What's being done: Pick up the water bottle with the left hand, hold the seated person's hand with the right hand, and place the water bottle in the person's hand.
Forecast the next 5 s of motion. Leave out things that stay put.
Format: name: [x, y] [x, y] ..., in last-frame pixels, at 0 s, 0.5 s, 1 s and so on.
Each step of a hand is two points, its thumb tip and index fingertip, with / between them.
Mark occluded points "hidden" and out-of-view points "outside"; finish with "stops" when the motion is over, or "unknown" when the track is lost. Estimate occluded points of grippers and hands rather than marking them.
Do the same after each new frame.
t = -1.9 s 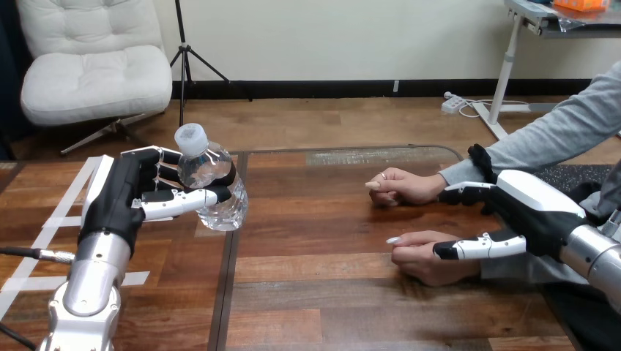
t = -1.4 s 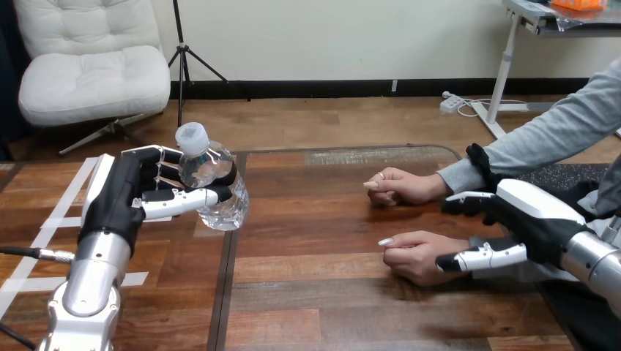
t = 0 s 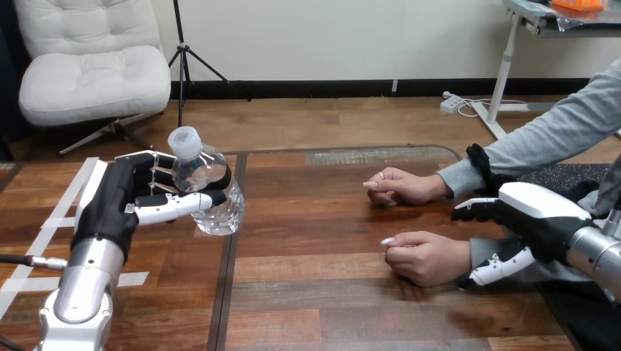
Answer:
right robot hand: [459, 283]/[452, 216] [475, 288]/[460, 216] [486, 293]/[466, 219] [488, 292]/[469, 219] [487, 291]/[474, 220] [483, 289]/[474, 221] [480, 289]/[473, 224] [472, 290]/[467, 226] [465, 291]/[460, 228] [454, 293]/[454, 231] [446, 294]/[449, 234]

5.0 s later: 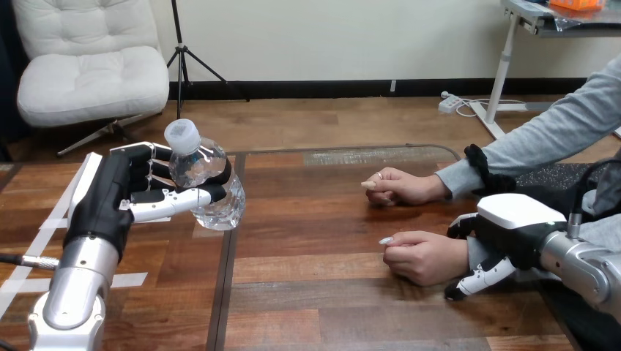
clear plastic water bottle: [206, 178] [206, 180] [206, 179] [202, 176] [198, 173] [193, 174] stops
left robot hand: [224, 191]/[201, 162] [223, 194]/[200, 164] [224, 192]/[200, 162] [221, 189]/[197, 159] [217, 186]/[193, 156] [213, 187]/[188, 157] stops
right robot hand: [446, 294]/[449, 234] [443, 294]/[448, 234] [443, 292]/[447, 234] [453, 289]/[449, 233] [468, 285]/[452, 234] [467, 284]/[457, 231] [467, 285]/[460, 230] [467, 286]/[462, 229] [466, 284]/[463, 228] [465, 281]/[462, 226] [465, 278]/[462, 225]
human hand (nearer the camera) on the left: [380, 241]/[388, 260] [379, 241]/[388, 260] [379, 242]/[388, 260] [378, 243]/[387, 261] [380, 245]/[389, 262] [376, 248]/[385, 264] [375, 249]/[385, 264] [375, 250]/[384, 265] [373, 245]/[382, 261] [371, 238]/[379, 256] [370, 231]/[376, 250]

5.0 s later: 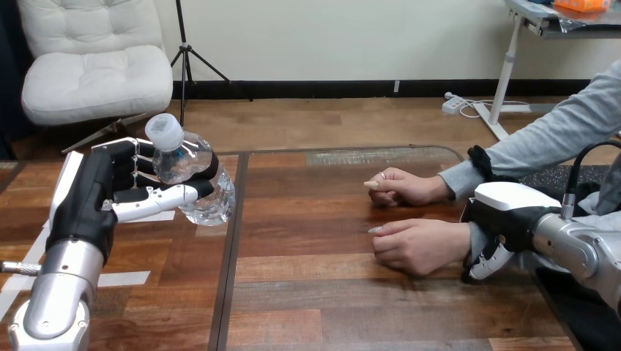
clear plastic water bottle: [191, 174] [191, 174] [191, 174] [192, 174] [194, 175] [200, 178] [211, 182] stops
left robot hand: [212, 187]/[186, 157] [212, 187]/[186, 157] [212, 187]/[186, 157] [212, 188]/[187, 158] [214, 189]/[189, 159] [219, 193]/[195, 162] [229, 197]/[205, 165] stops
right robot hand: [465, 278]/[462, 225] [466, 278]/[463, 226] [464, 276]/[463, 225] [463, 275]/[462, 225] [463, 273]/[462, 225] [463, 273]/[461, 224] [463, 269]/[461, 222] [460, 263]/[459, 214] [456, 257]/[458, 207] [453, 252]/[455, 202] [450, 247]/[453, 197]
human hand (nearer the camera) on the left: [370, 231]/[376, 250] [372, 229]/[373, 245] [371, 226]/[365, 237] [372, 222]/[358, 247] [374, 219]/[356, 251] [376, 217]/[360, 244] [376, 211]/[359, 232] [372, 207]/[355, 225] [369, 203]/[351, 218] [366, 201]/[346, 214] [362, 198]/[343, 213]

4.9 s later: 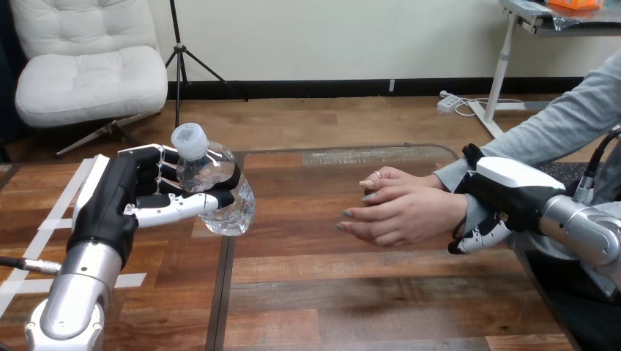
clear plastic water bottle: [213, 183] [213, 183] [215, 183] [217, 183] [220, 185] [227, 188] [234, 191] [243, 193] [255, 193] [271, 187] [286, 183]
left robot hand: [232, 198]/[209, 166] [232, 198]/[209, 166] [234, 198]/[210, 166] [235, 198]/[212, 166] [238, 200]/[215, 168] [245, 203]/[223, 171] [252, 206]/[231, 174] [259, 209]/[239, 177] [272, 209]/[252, 176] [287, 204]/[267, 171] [301, 200]/[281, 165]
right robot hand: [450, 248]/[453, 198] [447, 244]/[450, 195] [446, 245]/[449, 195] [445, 247]/[447, 196] [443, 248]/[445, 198] [439, 249]/[441, 199] [434, 250]/[437, 199] [430, 250]/[433, 199] [424, 249]/[427, 198] [419, 250]/[422, 197] [414, 248]/[416, 195]
human hand (nearer the camera) on the left: [363, 199]/[343, 213] [360, 197]/[340, 213] [358, 194]/[340, 217] [356, 191]/[340, 219] [354, 191]/[337, 219] [350, 194]/[332, 220] [347, 196]/[329, 220] [342, 197]/[325, 219] [336, 196]/[319, 221] [330, 198]/[316, 226] [327, 196]/[313, 229]

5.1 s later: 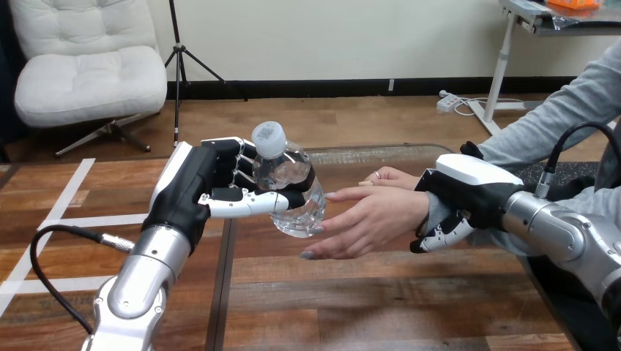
clear plastic water bottle: [289, 182] [289, 182] [289, 182] [287, 182] [286, 181] [286, 181] [286, 182] [286, 182] [286, 182] [293, 183] [308, 184]
left robot hand: [304, 200]/[284, 164] [304, 200]/[284, 164] [304, 200]/[284, 164] [302, 198]/[283, 163] [300, 198]/[281, 163] [300, 198]/[281, 163] [300, 198]/[281, 163] [300, 198]/[281, 164] [301, 199]/[281, 164] [307, 201]/[288, 165] [321, 201]/[303, 166]
human hand (nearer the camera) on the left: [326, 196]/[312, 230] [324, 194]/[310, 231] [324, 193]/[310, 229] [323, 191]/[310, 228] [322, 189]/[312, 229] [323, 190]/[316, 231] [323, 189]/[318, 231] [323, 188]/[318, 231] [323, 187]/[319, 230] [325, 186]/[321, 229] [333, 188]/[328, 229]

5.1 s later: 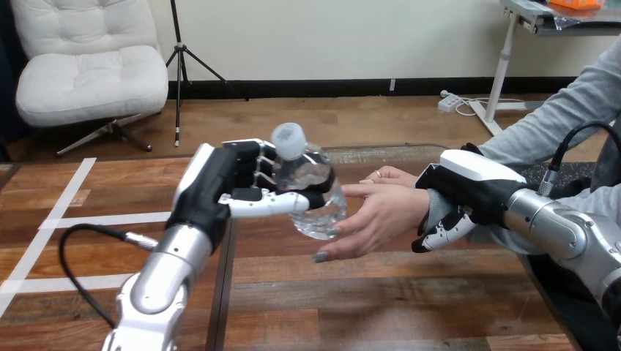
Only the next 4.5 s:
clear plastic water bottle: [310, 184] [325, 184] [333, 182] [339, 180] [344, 179] [346, 179] stops
left robot hand: [323, 201]/[305, 166] [337, 201]/[320, 166] [346, 199]/[329, 163] [352, 198]/[336, 161] [356, 198]/[342, 160] [359, 197]/[344, 159] [361, 197]/[345, 158] stops
human hand (nearer the camera) on the left: [334, 188]/[329, 229] [345, 189]/[336, 229] [349, 189]/[338, 227] [350, 189]/[341, 224] [352, 189]/[344, 223] stops

